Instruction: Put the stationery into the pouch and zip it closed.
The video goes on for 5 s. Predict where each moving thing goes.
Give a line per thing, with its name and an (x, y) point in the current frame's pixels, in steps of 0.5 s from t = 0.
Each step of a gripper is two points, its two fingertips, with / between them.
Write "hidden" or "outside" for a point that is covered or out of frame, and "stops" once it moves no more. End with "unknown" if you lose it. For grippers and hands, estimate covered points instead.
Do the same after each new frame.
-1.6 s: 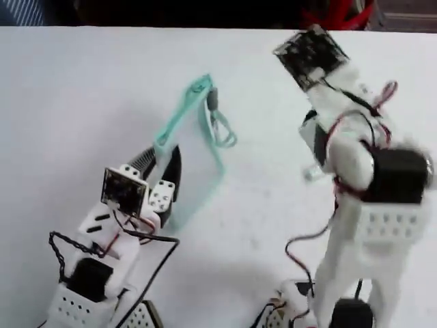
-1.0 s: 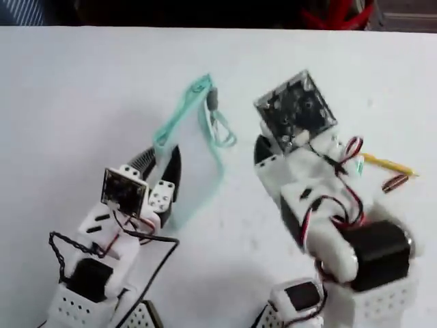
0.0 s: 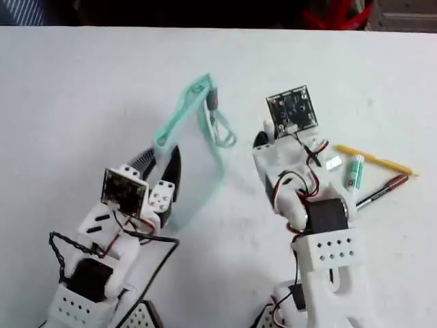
small white stick: (270, 135) (268, 135) (267, 135) (266, 135) (266, 135) (266, 135) (266, 131) (250, 116) (212, 94) (181, 77) hidden
left gripper: (163, 141)/(178, 144) (163, 141)/(178, 144) (163, 141)/(178, 144) (163, 141)/(178, 144) (163, 141)/(178, 144) (163, 141)/(178, 144) (163, 141)/(178, 144) (164, 143)/(181, 147) (167, 147)/(188, 152) (170, 150)/(194, 157) (170, 150)/(194, 156)
right gripper: (262, 131)/(274, 127) (261, 131)/(273, 128) (259, 132)/(271, 130) (258, 132)/(271, 130) (258, 132)/(270, 130) (258, 132)/(270, 130) (258, 127)/(271, 125) (240, 110)/(256, 106) (199, 88)/(217, 80) (169, 71)/(191, 60) (187, 77)/(215, 64)

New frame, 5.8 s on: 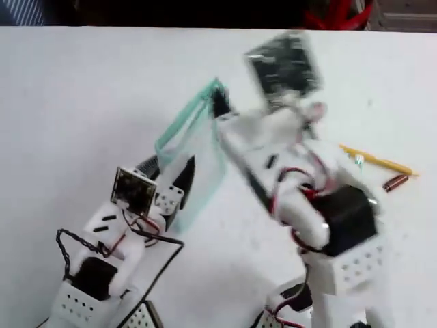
right gripper: (217, 87)/(254, 70) (305, 130)/(336, 128) (289, 156)/(307, 154) stops

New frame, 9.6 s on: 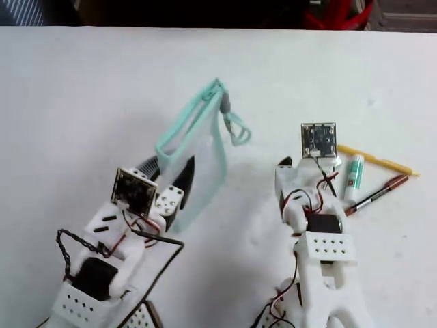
right gripper: (289, 156)/(305, 156) (289, 156)/(305, 156) (289, 156)/(305, 156) (289, 156)/(305, 156) (289, 156)/(305, 156) (289, 156)/(305, 156) (289, 156)/(305, 156) (289, 156)/(305, 156) (289, 156)/(305, 156) (289, 156)/(305, 156) (298, 158)/(315, 158)

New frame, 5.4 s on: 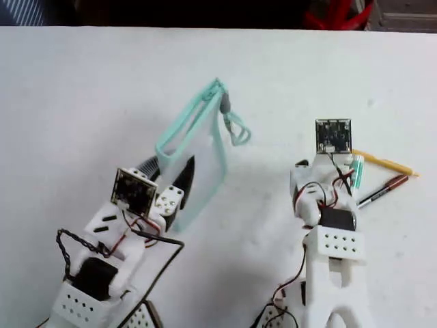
mesh zipper pouch with teal trim: (194, 154) (194, 154) (194, 154) (194, 154) (194, 154) (198, 157) stops
green and white glue stick: (354, 178) (354, 178) (354, 178) (354, 178) (358, 173) (303, 124) (246, 87) (192, 96) (197, 113) (195, 117) hidden
left gripper: (171, 150)/(194, 155) (171, 150)/(194, 155) (171, 150)/(194, 155) (171, 150)/(194, 155) (171, 150)/(194, 155) (177, 158)/(203, 165) (182, 163)/(210, 174) stops
right gripper: (305, 160)/(323, 159) (318, 163)/(339, 164) (332, 166)/(355, 169) (345, 169)/(371, 174) (352, 166)/(367, 170) (290, 113)/(315, 108) (227, 72)/(258, 61) (173, 87)/(197, 72) (179, 103)/(201, 90) (177, 107)/(199, 94) (192, 109)/(222, 90)

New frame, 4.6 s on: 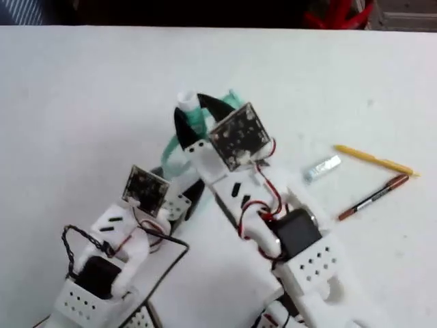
yellow pen: (376, 161) (376, 161) (376, 161) (376, 161) (376, 161) (373, 159) (369, 149) (365, 140) (348, 137) (312, 142) (283, 143)
red and black marker pen: (374, 197) (374, 197) (374, 197) hidden hidden (374, 198) (374, 206) (375, 213) (376, 218) stops
right gripper: (176, 107)/(197, 94) (195, 110)/(228, 89) (264, 105)/(300, 90) (351, 118)/(379, 112) (352, 157)/(373, 140) (354, 166)/(369, 148) (352, 156)/(365, 142) (350, 146)/(361, 136) (337, 142)/(346, 134) (306, 148)/(315, 139) (286, 153)/(296, 141)

